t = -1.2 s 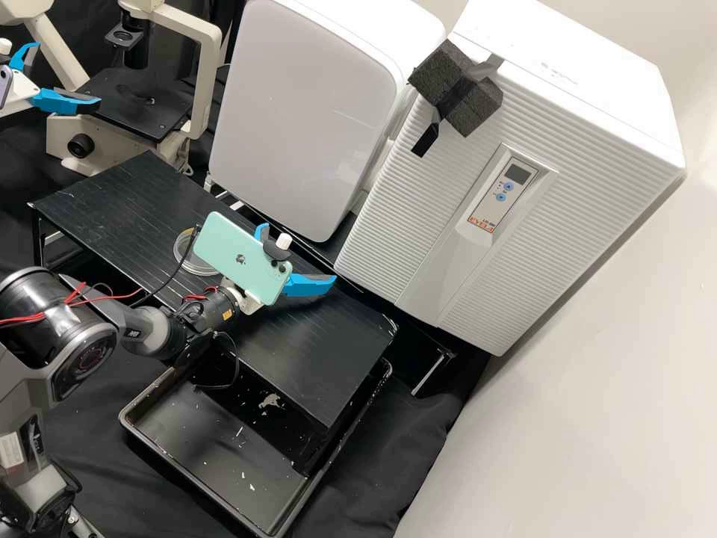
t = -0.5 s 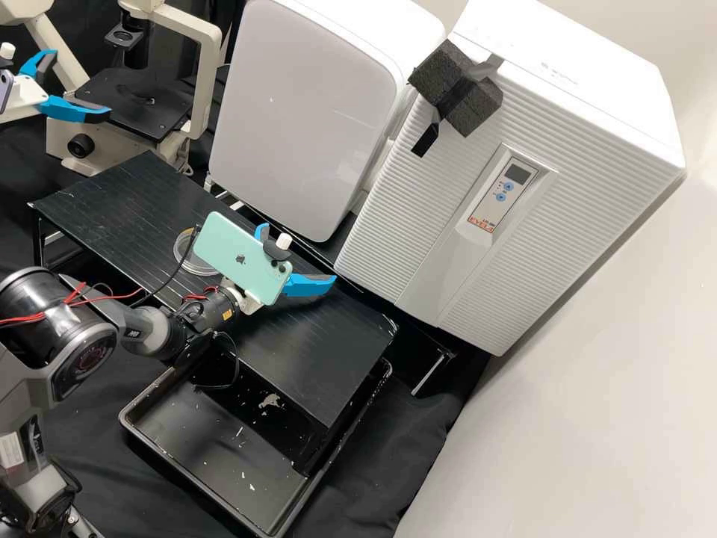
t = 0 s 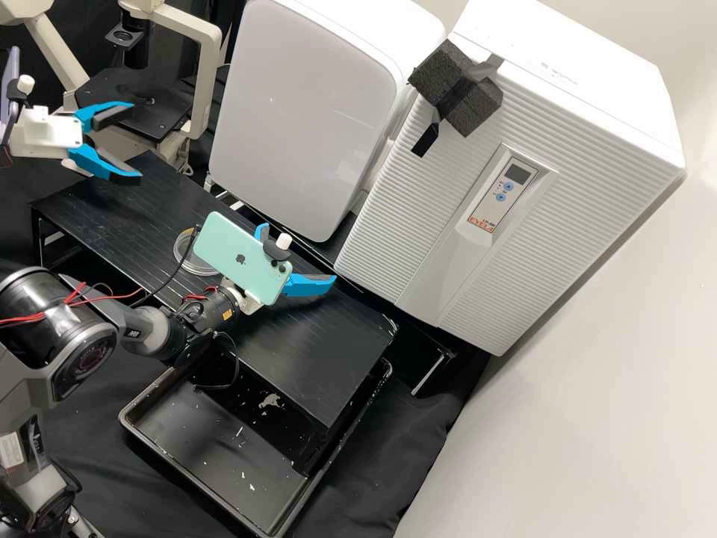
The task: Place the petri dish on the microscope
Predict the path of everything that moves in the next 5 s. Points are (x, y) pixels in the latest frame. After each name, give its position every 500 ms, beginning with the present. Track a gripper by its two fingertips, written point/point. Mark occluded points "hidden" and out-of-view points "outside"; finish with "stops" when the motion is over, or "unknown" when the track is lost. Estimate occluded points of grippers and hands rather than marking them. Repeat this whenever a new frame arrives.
left gripper: (141, 175)/(134, 104) (157, 217)/(164, 148) (174, 258)/(193, 192) (185, 273)/(207, 207) (195, 281)/(217, 215) (197, 281)/(220, 215) (199, 281)/(222, 216) (199, 280)/(221, 217) (199, 280)/(220, 217) (203, 276)/(219, 219) (207, 267)/(218, 219)

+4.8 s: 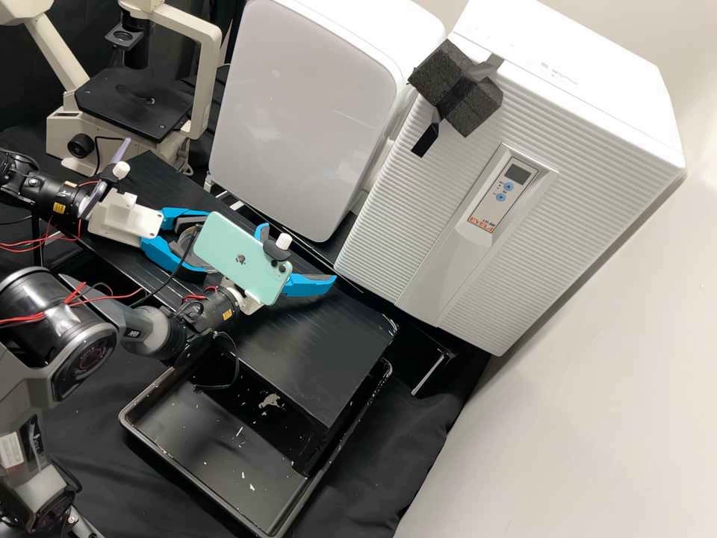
clear petri dish: (202, 248) (198, 240) (195, 232) (176, 186) (152, 134) (139, 117) (127, 97) (132, 90) stops
left gripper: (208, 270)/(218, 221) (204, 263)/(216, 215) (199, 256)/(214, 210) (186, 204)/(186, 161) (168, 146)/(153, 109) (159, 128)/(137, 94) (150, 109)/(118, 75) (158, 101)/(122, 67) (160, 100)/(123, 65) (161, 103)/(121, 64) (139, 108)/(91, 64)

